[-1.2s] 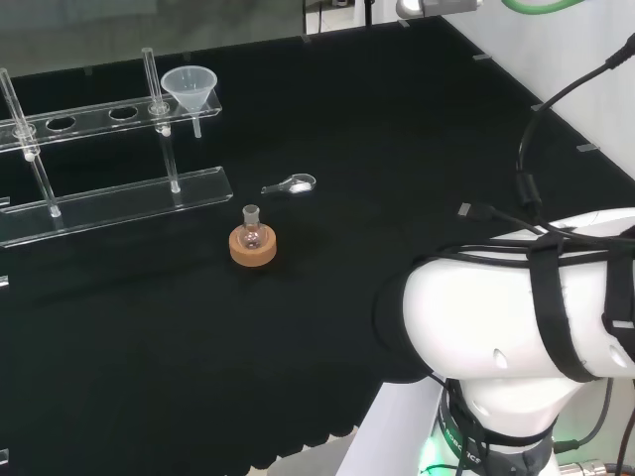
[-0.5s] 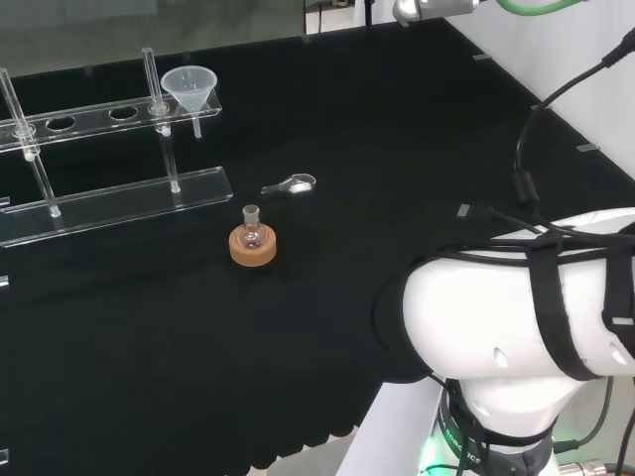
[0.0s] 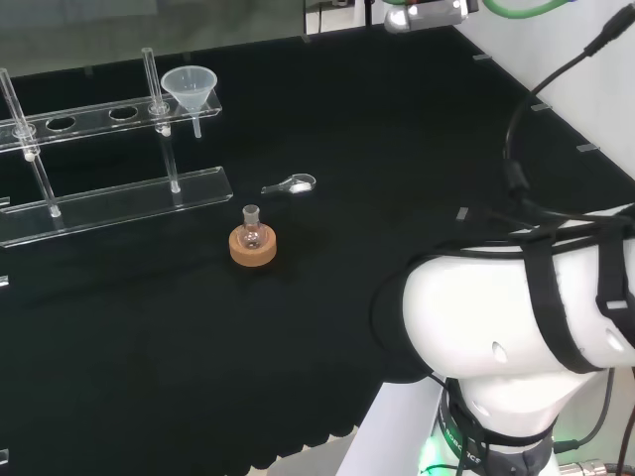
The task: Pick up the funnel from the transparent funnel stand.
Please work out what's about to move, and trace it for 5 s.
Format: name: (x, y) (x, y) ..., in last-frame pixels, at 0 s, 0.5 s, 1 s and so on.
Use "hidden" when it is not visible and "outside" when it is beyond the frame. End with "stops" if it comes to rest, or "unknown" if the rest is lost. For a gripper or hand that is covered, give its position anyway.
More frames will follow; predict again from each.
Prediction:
robot's hand: outside outside (227, 10) (168, 47) (145, 76) (141, 55) (145, 52) (150, 68) (159, 77) (168, 84) (174, 90)

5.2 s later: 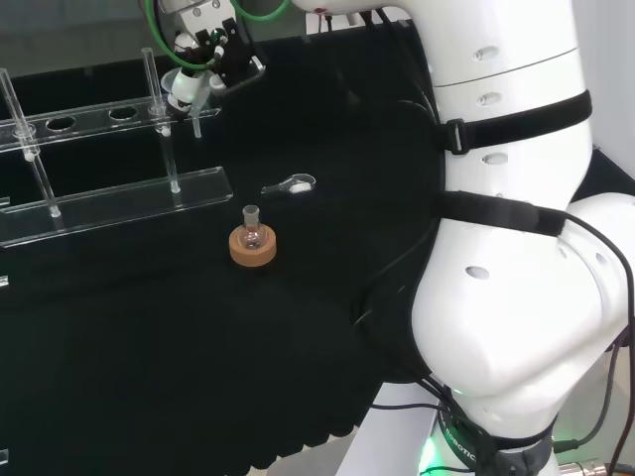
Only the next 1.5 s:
translucent plastic funnel: (190, 94) (194, 72) (197, 49) (200, 27)
robot's hand: (178, 90) (187, 90) (169, 48) (191, 23)

